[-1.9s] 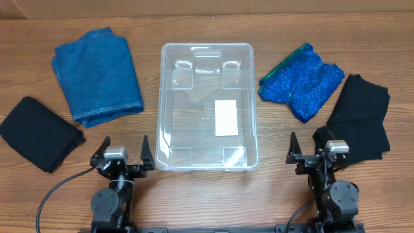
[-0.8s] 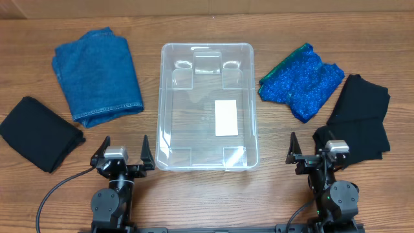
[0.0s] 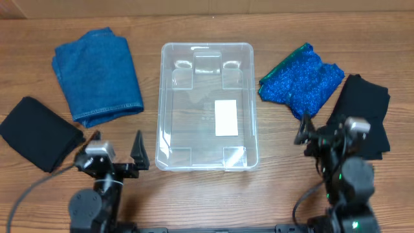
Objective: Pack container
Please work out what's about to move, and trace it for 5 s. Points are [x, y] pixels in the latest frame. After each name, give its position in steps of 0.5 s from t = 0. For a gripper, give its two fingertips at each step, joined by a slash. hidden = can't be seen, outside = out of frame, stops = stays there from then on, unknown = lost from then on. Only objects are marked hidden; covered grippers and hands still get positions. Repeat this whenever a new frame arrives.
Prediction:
blue sequined cloth: [301, 82] [301, 82] [301, 82] [299, 82] [287, 74] [260, 48] [229, 80] [211, 98] stops
folded black cloth: [351, 142] [351, 142] [351, 142] [351, 142] [351, 142] [351, 142] [351, 142] [349, 142] [345, 141] [341, 141] [304, 139]
robot's left gripper: [101, 132]/[139, 132] [98, 107]/[138, 105] [105, 105]/[144, 103] [107, 105]/[146, 103] [107, 105]/[146, 102] [107, 105]/[146, 102] [109, 105]/[147, 103] stops
robot's right gripper: [306, 113]/[342, 117] [326, 68]/[355, 80] [314, 92]/[337, 108] [308, 92]/[324, 103] [315, 83]/[315, 84] [243, 58]/[244, 57] [205, 85]/[221, 73] [326, 40]/[368, 55] [363, 141]/[376, 172] [348, 153]/[349, 156] [346, 103]/[346, 104]

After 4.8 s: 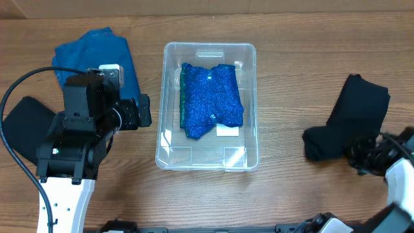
folded black cloth: [338, 140] [252, 138] [204, 138] [201, 140] stops
folded black cloth: [360, 109] [360, 109] [360, 109] [360, 109] [350, 86] [340, 63] [288, 49] [201, 77] [193, 88] [196, 93] [196, 93]
robot's left gripper: [110, 102]/[148, 100] [110, 103]/[148, 101] [110, 106]/[148, 103] [110, 106]/[148, 104] [110, 106]/[148, 104] [110, 107]/[148, 105] [110, 108]/[148, 105] [103, 112]/[141, 106] [103, 113]/[141, 107] [49, 141]/[84, 118] [11, 169]/[20, 138]
robot's right gripper: [342, 145]/[343, 146] [247, 104]/[247, 103] [212, 156]/[212, 155] [250, 82]/[285, 70] [386, 99]/[408, 123] [367, 117]/[367, 118] [297, 44]/[298, 43] [197, 74]/[198, 74] [189, 86]/[218, 94] [302, 51]/[343, 58] [295, 69]/[333, 74]

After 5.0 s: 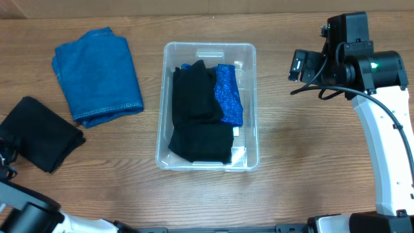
folded black cloth: [41, 134] [40, 126] [153, 99] [219, 96] [224, 101] stops
folded blue jeans: [98, 78] [98, 78] [98, 78] [98, 78] [98, 78] [98, 78] [98, 78] [102, 76] [112, 74] [153, 87] [205, 101]
robot's left gripper: [14, 167]/[22, 137] [43, 137]/[43, 137] [151, 78]/[152, 78] [228, 94]/[229, 95] [214, 63]/[220, 65] [222, 105]/[222, 105] [183, 66]/[211, 75] [29, 103]/[49, 81] [93, 78]/[96, 74] [87, 36]/[88, 35] [227, 86]/[229, 86]
robot's right gripper: [295, 69]/[333, 74] [295, 72]/[333, 76] [298, 72]/[336, 78] [301, 72]/[339, 79] [301, 72]/[339, 79] [301, 72]/[339, 79] [301, 73]/[339, 80] [301, 73]/[339, 80] [301, 75]/[339, 82] [302, 82]/[340, 88] [301, 82]/[339, 89]

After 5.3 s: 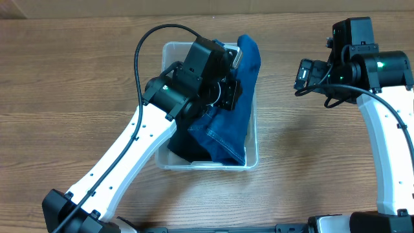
folded black cloth: hidden hidden [224, 98] [224, 98] [224, 98] [224, 98] [222, 101] [219, 106] stops
folded blue jeans: [224, 105] [216, 108] [208, 112] [203, 113] [204, 113] [204, 113] [202, 116] [199, 121] stops
clear plastic bin: [208, 107] [208, 107] [208, 107] [208, 107] [208, 107] [208, 107] [206, 109] [202, 114] stops
robot's left gripper: [238, 90]/[240, 91] [228, 96]/[231, 96] [182, 81]/[187, 81] [198, 89]/[198, 89] [179, 78]/[179, 78] [206, 59]/[206, 59] [223, 85]/[223, 85] [78, 58]/[115, 43] [85, 114]/[129, 106] [84, 176]/[125, 168] [84, 176]/[125, 168]
robot's right gripper: [301, 82]/[339, 89] [301, 83]/[339, 89] [301, 82]/[339, 89] [301, 83]/[339, 89] [301, 82]/[339, 89] [301, 82]/[339, 89] [301, 84]/[339, 90] [270, 48]/[306, 43] [303, 96]/[346, 91] [311, 157]/[350, 159] [294, 133]/[329, 130]

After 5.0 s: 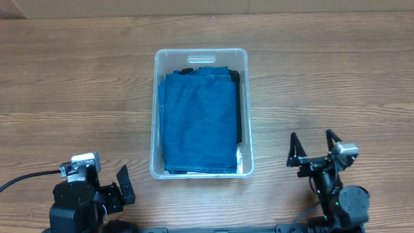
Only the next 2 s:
robot's left gripper: [84, 176]/[125, 168] [84, 176]/[125, 168] [94, 159]/[132, 154] [112, 139]/[146, 138] [112, 139]/[146, 138]

